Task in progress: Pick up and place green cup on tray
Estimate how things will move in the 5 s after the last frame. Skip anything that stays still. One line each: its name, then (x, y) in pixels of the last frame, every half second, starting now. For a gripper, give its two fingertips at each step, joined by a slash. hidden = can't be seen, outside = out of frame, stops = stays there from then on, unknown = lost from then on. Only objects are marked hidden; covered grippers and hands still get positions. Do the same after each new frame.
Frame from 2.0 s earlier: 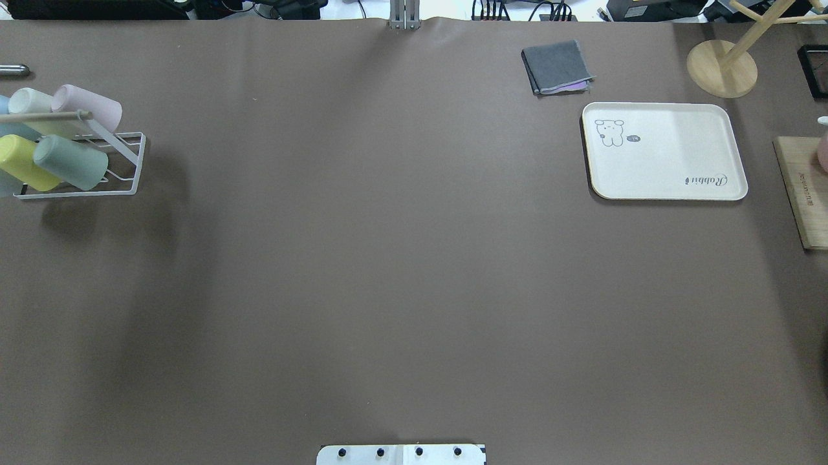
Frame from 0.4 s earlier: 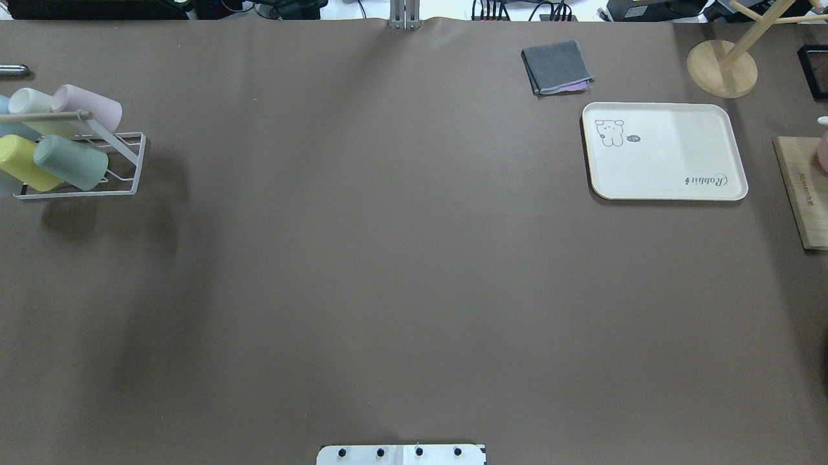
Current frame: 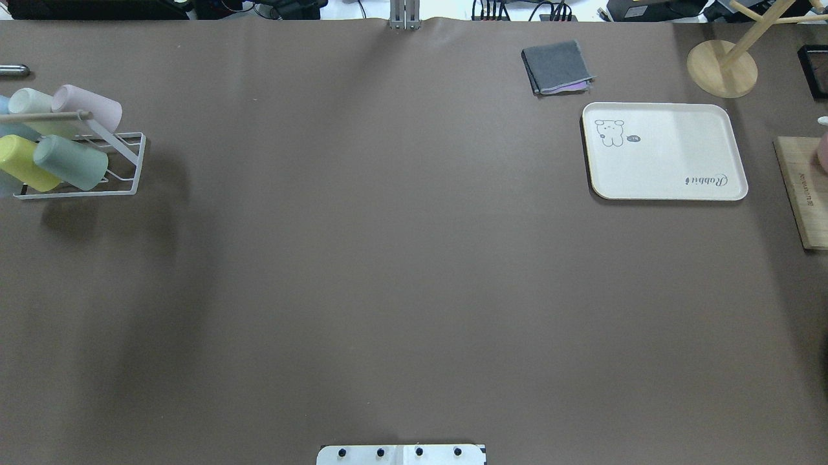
robot's left gripper: outside outside outside outside outside (16, 60)/(29, 122) (80, 90)/(64, 140) (96, 135)/(64, 172) (72, 169)/(42, 200) (88, 188)/(60, 216) (104, 190)/(75, 218)
robot's right gripper: outside outside (807, 138)/outside (761, 149)/(807, 156) (744, 163)/(786, 168) (735, 165)/(774, 168) (729, 166)/(762, 168) (729, 168)/(752, 170) (730, 170)/(748, 171) (732, 172)/(745, 172) (739, 172)/(741, 172)

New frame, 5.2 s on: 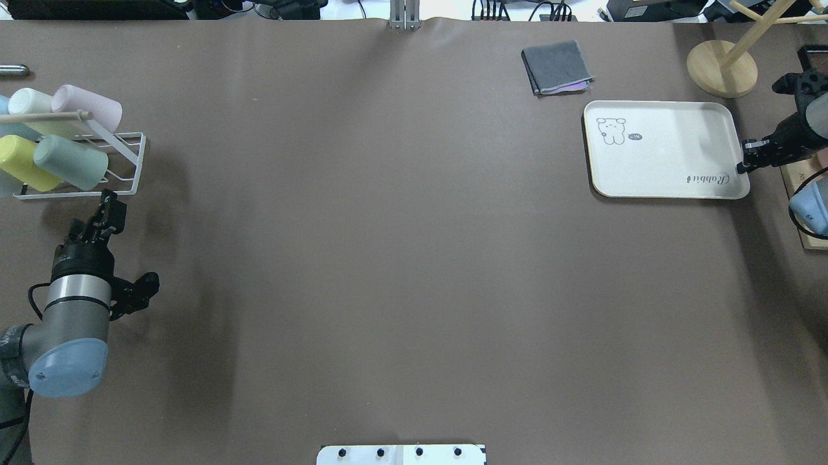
white rectangular tray: (666, 149) (669, 135) (667, 117) (615, 113) (515, 141) (421, 194) (399, 212) (395, 213) (395, 213) (397, 216) (397, 221)
robot's left gripper: (109, 191)/(80, 217) (112, 176)/(80, 200) (106, 169)/(74, 194) (101, 164)/(70, 189) (112, 145)/(79, 170) (104, 149)/(73, 173) (100, 151)/(69, 174) (103, 151)/(71, 173) (102, 149)/(70, 172) (106, 146)/(74, 169) (110, 141)/(78, 164)
robot's right gripper: (740, 170)/(742, 170) (749, 153)/(751, 153) (750, 137)/(752, 138) (707, 128)/(709, 129) (595, 166)/(597, 166) (500, 223)/(502, 223) (480, 235)/(482, 236) (476, 238)/(478, 238) (477, 238)/(479, 238) (478, 239)/(480, 240) (468, 236)/(495, 240)

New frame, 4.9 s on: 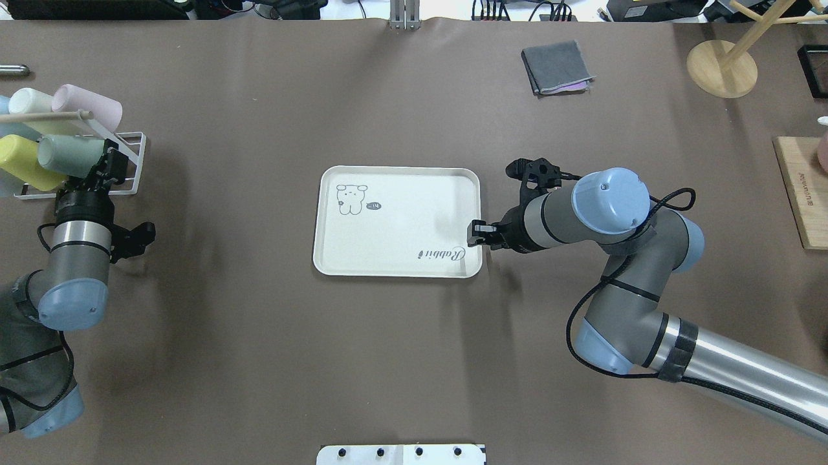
green cup: (74, 156) (74, 156) (73, 156) (71, 153) (66, 146) (57, 137) (46, 122) (35, 103) (27, 90) (44, 91) (111, 100)
robot's left gripper: (110, 142)/(79, 164) (109, 140)/(77, 163) (104, 140)/(75, 161) (103, 137)/(77, 155) (96, 132)/(70, 149) (90, 123)/(60, 138) (82, 110)/(51, 125) (74, 92)/(42, 106) (56, 71)/(29, 88) (69, 64)/(64, 90) (114, 69)/(132, 103)
robot's right gripper: (471, 241)/(489, 243) (493, 187)/(536, 197) (584, 165)/(633, 165) (713, 166)/(763, 146) outside outside outside outside outside stops

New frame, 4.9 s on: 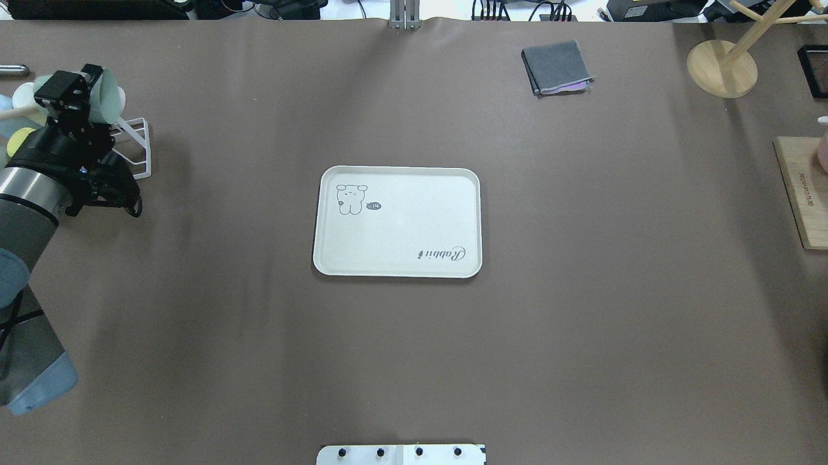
green cup: (80, 97) (216, 112) (321, 129) (358, 153) (378, 182) (397, 204) (407, 204) stops
robot's left gripper: (96, 67)/(111, 99) (220, 87)/(244, 122) (320, 103)/(346, 133) (350, 137)/(380, 162) (372, 175)/(402, 196) (388, 184)/(419, 205) (396, 185)/(427, 205) (398, 183)/(431, 204) (398, 183)/(432, 205) (397, 182)/(434, 206) (395, 149)/(437, 177)

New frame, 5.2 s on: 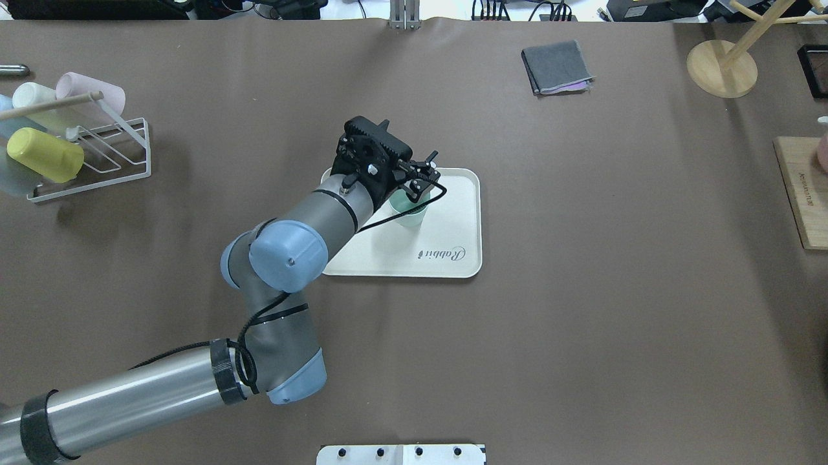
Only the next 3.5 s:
robot's left gripper: (389, 126)/(432, 155) (271, 31)/(321, 62) outside outside outside outside outside outside

